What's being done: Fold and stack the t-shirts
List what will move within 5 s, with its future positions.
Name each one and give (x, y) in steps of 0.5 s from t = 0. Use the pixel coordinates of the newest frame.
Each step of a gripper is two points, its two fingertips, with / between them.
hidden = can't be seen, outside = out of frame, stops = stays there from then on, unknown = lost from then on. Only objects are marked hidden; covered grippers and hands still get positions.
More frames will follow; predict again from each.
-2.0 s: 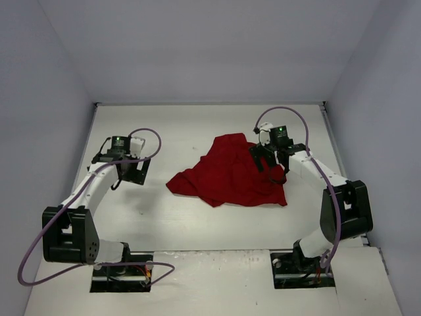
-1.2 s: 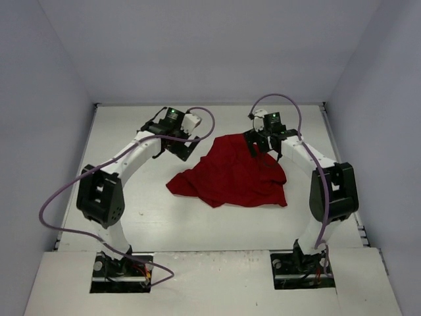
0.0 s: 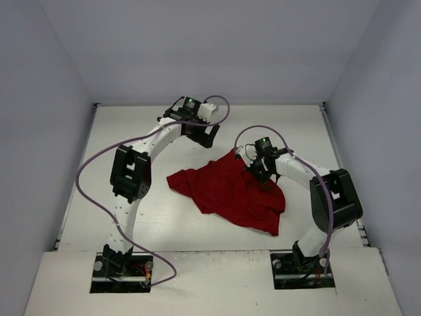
red t-shirt: (234, 190) (234, 190) (234, 190) (210, 172) (190, 157) stops
robot's left gripper: (195, 137)/(212, 147) (227, 142)/(240, 149) (236, 154)/(242, 157) (186, 130)/(188, 130) (173, 154)/(175, 155) stops
robot's right gripper: (259, 180)/(260, 179) (265, 171)/(279, 159) (272, 174)/(287, 167) (259, 175)/(270, 170) (232, 141)/(239, 135) (217, 147)/(220, 142) (210, 152)/(213, 145) (213, 139)/(215, 136) (208, 150)/(212, 143) (209, 142)/(212, 136) (209, 147)/(212, 141)

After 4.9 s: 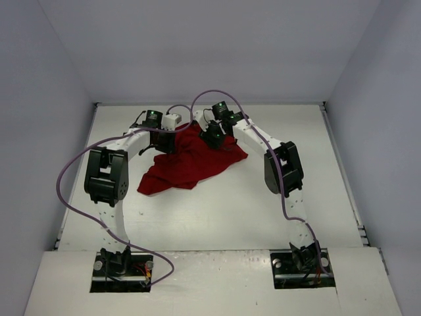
red t-shirt: (190, 157) (190, 157) (191, 153) (204, 138) (208, 151) (208, 177) (205, 188) (202, 189) (192, 183) (172, 170) (165, 168)
robot's left gripper: (173, 152)/(175, 153) (173, 152)/(174, 153) (169, 135)/(171, 136) (154, 102)/(155, 102) (153, 177)/(154, 179) (157, 157)/(169, 180) (208, 115)/(223, 128) (214, 113)/(226, 121) (195, 111)/(197, 111) (153, 71)/(155, 71) (135, 75)/(137, 75)
robot's right gripper: (209, 147)/(212, 141) (211, 144)/(211, 143) (215, 127)/(215, 127) (258, 72)/(259, 71) (278, 107)/(279, 107) (272, 107)/(273, 106) (236, 109)/(237, 109) (218, 110)/(219, 110) (219, 106)/(233, 97) (200, 156)/(205, 148) (167, 177)/(172, 168)

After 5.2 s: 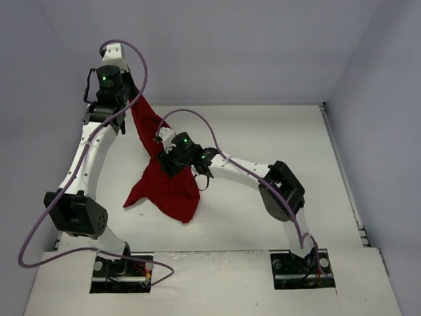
red t-shirt: (163, 168) (162, 169) (162, 169) (162, 169) (162, 169) (162, 170) (178, 153) (189, 134) (205, 123) (208, 120) (202, 94)
robot's left gripper: (131, 82)/(132, 81) (127, 84)/(129, 83) (126, 86)/(128, 86) (124, 88)/(126, 88) (125, 89)/(127, 88) (123, 90)/(125, 90) (118, 92)/(120, 92) (93, 83)/(95, 83) (72, 68)/(75, 68) (89, 65)/(92, 65) (119, 43)/(121, 43)
robot's right gripper: (161, 170)/(169, 161) (156, 174)/(166, 166) (162, 164)/(163, 163) (154, 156)/(163, 147) (161, 174)/(170, 166) (166, 166)/(166, 166) (208, 118)/(210, 118) (278, 94)/(279, 94) (306, 78)/(308, 77) (299, 68)/(301, 68) (277, 34)/(278, 34)

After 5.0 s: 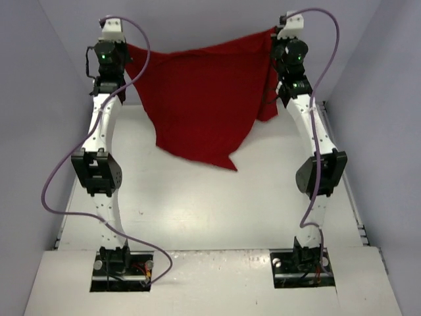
red t-shirt: (202, 94) (203, 49) (208, 100) (206, 125) (207, 135) (208, 140) (208, 140) (208, 140) (208, 148) (210, 158) (213, 160)
robot's left gripper: (119, 43)/(121, 43) (97, 14)/(99, 14) (131, 98)/(132, 98) (142, 127)/(143, 128) (150, 175)/(151, 176) (150, 185)/(153, 190) (151, 166)/(155, 175) (159, 172)/(160, 173) (157, 185)/(158, 186) (155, 202)/(155, 204) (157, 218)/(157, 220)
robot's right gripper: (277, 34)/(278, 34) (292, 15)/(293, 15) (268, 75)/(269, 75) (268, 128)/(269, 128) (271, 152)/(271, 151) (274, 168)/(280, 157) (277, 139)/(279, 137) (256, 161)/(257, 160) (260, 165)/(261, 165) (267, 181)/(268, 180) (271, 184)/(272, 183)

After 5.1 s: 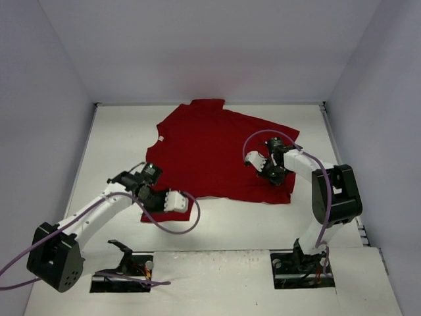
red t-shirt: (213, 160) (214, 161) (214, 161) (213, 162) (209, 163) (205, 165) (205, 165) (205, 165) (206, 165) (210, 168) (212, 169)
robot's left gripper: (160, 209)/(160, 212) (170, 142)/(173, 148) (166, 142)/(169, 146) (146, 155)/(149, 158) (139, 168)/(142, 171) (138, 175)/(145, 181) (138, 125)/(151, 136) (152, 177)/(156, 186) (147, 170)/(154, 185) (143, 173)/(149, 188) (145, 179)/(148, 196)
robot's right gripper: (273, 185)/(273, 184) (274, 176)/(280, 166) (273, 151)/(275, 150) (275, 139)/(277, 138) (266, 130)/(268, 129) (265, 129)/(271, 126) (273, 113)/(278, 109) (276, 185)/(277, 185) (281, 195)/(281, 195) (291, 199)/(291, 198) (285, 202)/(285, 194)

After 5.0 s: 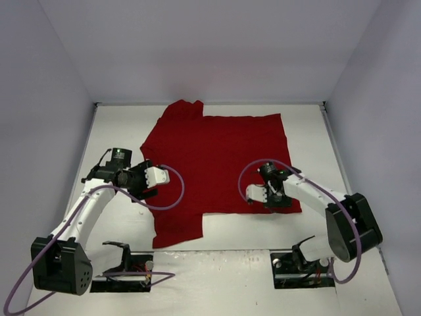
robot's left gripper: (144, 178)/(147, 195) (164, 200)/(156, 218) (179, 219)/(165, 231) (175, 224)/(163, 234) (159, 214)/(151, 225) (151, 212)/(145, 226) (152, 206)/(148, 220) (151, 202)/(149, 213) (154, 202)/(151, 212) (156, 208)/(152, 217) (155, 207)/(154, 209)
robot's right gripper: (287, 204)/(286, 197) (262, 189)/(261, 178) (254, 197)/(252, 186) (273, 194)/(273, 186) (290, 201)/(288, 193) (293, 210)/(290, 200) (292, 212)/(291, 207) (292, 209)/(291, 207) stops

